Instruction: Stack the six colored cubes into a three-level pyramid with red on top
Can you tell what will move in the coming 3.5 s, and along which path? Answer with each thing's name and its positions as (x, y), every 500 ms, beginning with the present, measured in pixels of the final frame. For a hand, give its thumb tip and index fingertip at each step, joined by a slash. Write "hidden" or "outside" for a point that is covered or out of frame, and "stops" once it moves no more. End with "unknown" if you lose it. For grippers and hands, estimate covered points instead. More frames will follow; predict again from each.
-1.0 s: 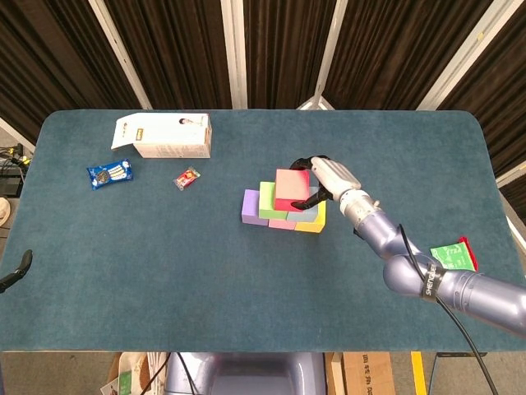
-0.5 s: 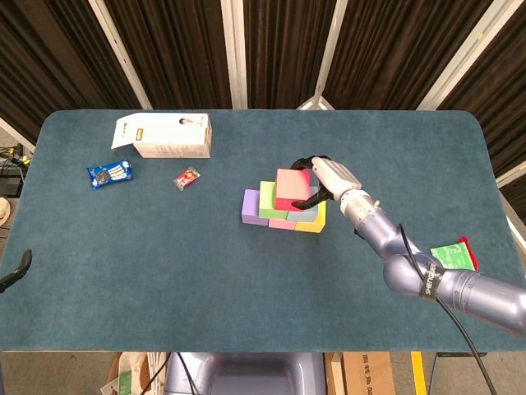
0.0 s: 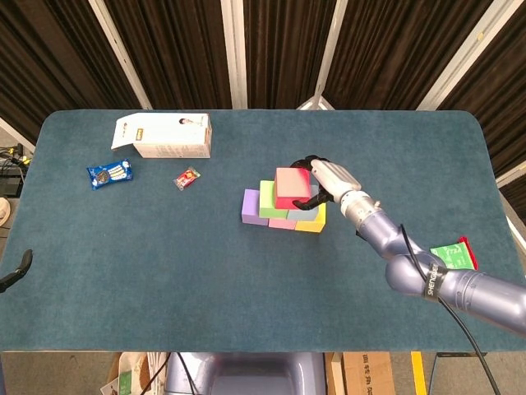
left robot hand: (30, 251)/(0, 202) (30, 251)/(0, 202) (30, 250)/(0, 202) (30, 250)/(0, 202) (28, 249)/(0, 200) (30, 250)/(0, 200) (41, 254)/(9, 205) (40, 264)/(12, 214)
right robot hand: (293, 202)/(291, 167) (295, 206)/(290, 170) (293, 204)/(287, 169) (291, 206)/(284, 166) (298, 202)/(295, 151) (341, 200)/(345, 140) (406, 222)/(419, 160) (436, 273)/(447, 218)

